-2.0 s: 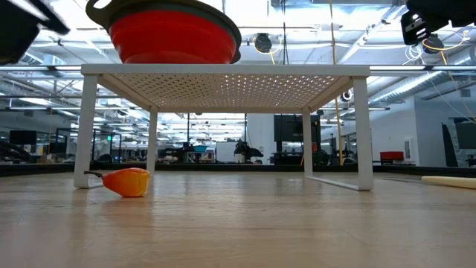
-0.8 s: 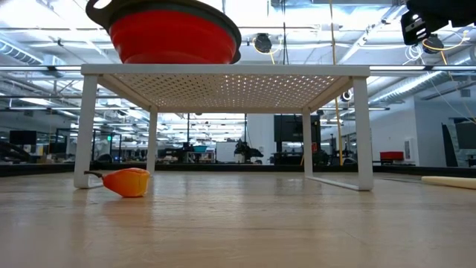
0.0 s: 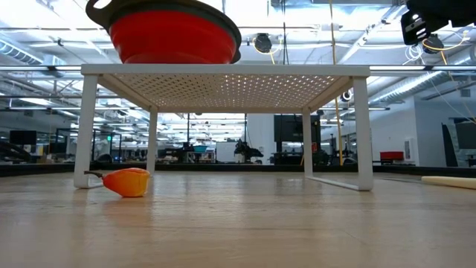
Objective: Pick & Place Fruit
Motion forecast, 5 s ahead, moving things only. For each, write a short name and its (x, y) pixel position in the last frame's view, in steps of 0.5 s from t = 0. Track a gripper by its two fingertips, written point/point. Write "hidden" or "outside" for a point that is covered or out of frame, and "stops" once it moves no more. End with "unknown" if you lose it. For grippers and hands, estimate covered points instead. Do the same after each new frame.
left gripper: outside outside outside outside outside outside outside outside (171, 19)/(201, 19) (170, 30)/(200, 30) (169, 39)/(200, 39)

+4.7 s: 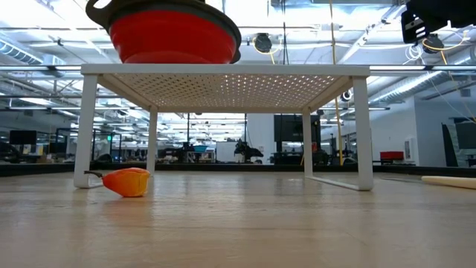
left gripper: (170, 36)/(199, 36) (169, 41)/(200, 41) (168, 46)/(201, 46) (162, 43)/(207, 43) (159, 31)/(207, 31) (158, 15)/(205, 15) outside outside outside outside outside

